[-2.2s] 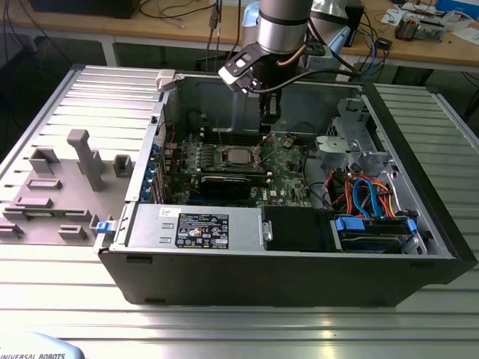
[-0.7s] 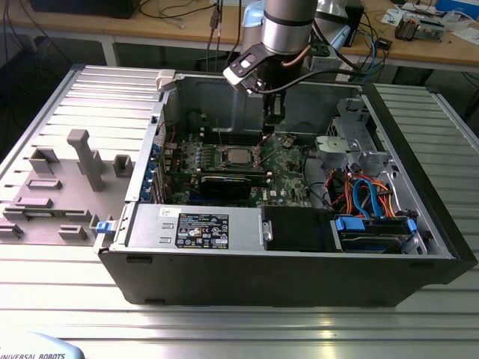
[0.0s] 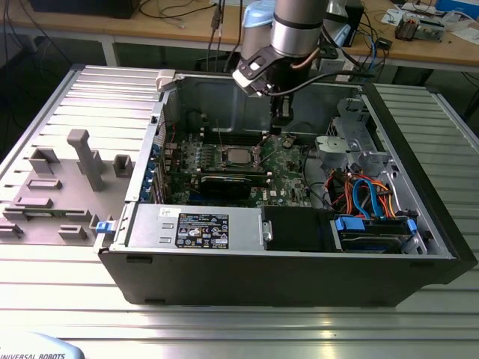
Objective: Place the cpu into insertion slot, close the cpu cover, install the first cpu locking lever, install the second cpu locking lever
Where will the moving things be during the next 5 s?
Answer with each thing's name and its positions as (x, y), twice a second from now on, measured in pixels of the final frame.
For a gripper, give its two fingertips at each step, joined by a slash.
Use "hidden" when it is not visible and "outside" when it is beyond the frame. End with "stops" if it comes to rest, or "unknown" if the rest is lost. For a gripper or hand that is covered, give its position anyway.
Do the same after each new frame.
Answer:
gripper: (278, 134)/(278, 134) (287, 137)/(287, 137) (288, 138)/(288, 137) (288, 139)/(288, 139) (287, 142)/(287, 142) (287, 144)/(287, 144) (286, 144)/(286, 144) stops

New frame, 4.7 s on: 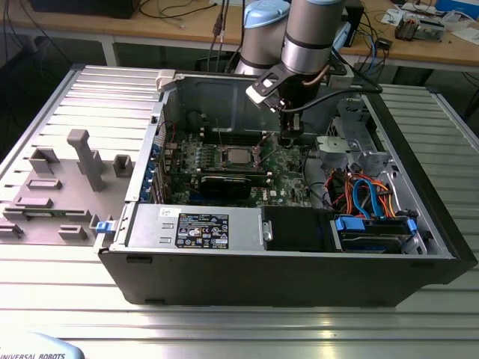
metal CPU socket cover: (266, 148) (265, 148) (264, 147) (262, 146) (261, 146) (259, 146) (253, 148) (241, 153) stops
gripper: (283, 144)/(283, 144) (282, 144)/(282, 144) (279, 144)/(279, 144) (277, 144)/(277, 144) (274, 144)/(274, 144) (271, 144)/(271, 143) (268, 144)/(268, 143) (264, 143)/(264, 143) (261, 143)/(261, 143) (252, 145)/(252, 145) (244, 148)/(244, 148)

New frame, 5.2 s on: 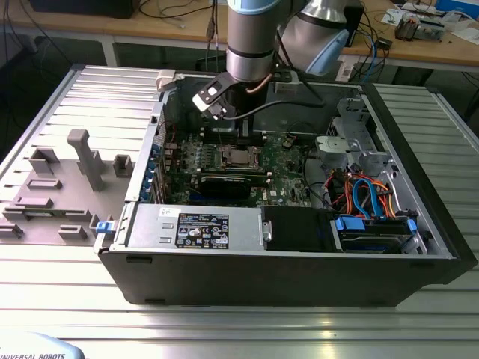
gripper: (241, 150)/(241, 150) (235, 152)/(235, 152) (231, 153)/(231, 153) (229, 155)/(229, 154) (227, 157)/(227, 157) stops

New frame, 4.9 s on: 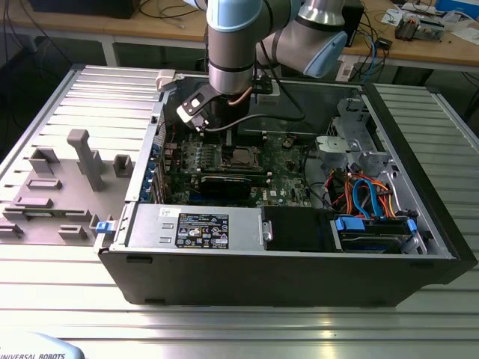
gripper: (227, 158)/(227, 158) (227, 158)/(227, 158) (228, 156)/(228, 156) (228, 155)/(228, 154) (232, 155)/(232, 155) (241, 155)/(241, 155) (242, 155)/(242, 155) (243, 155)/(243, 155) (243, 155)/(243, 155) (243, 154)/(243, 153) (244, 151)/(244, 150)

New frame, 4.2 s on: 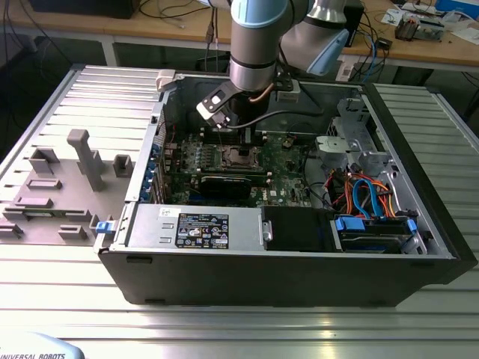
gripper: (243, 155)/(243, 155) (244, 152)/(244, 152) (244, 148)/(244, 147) (245, 141)/(245, 140) stops

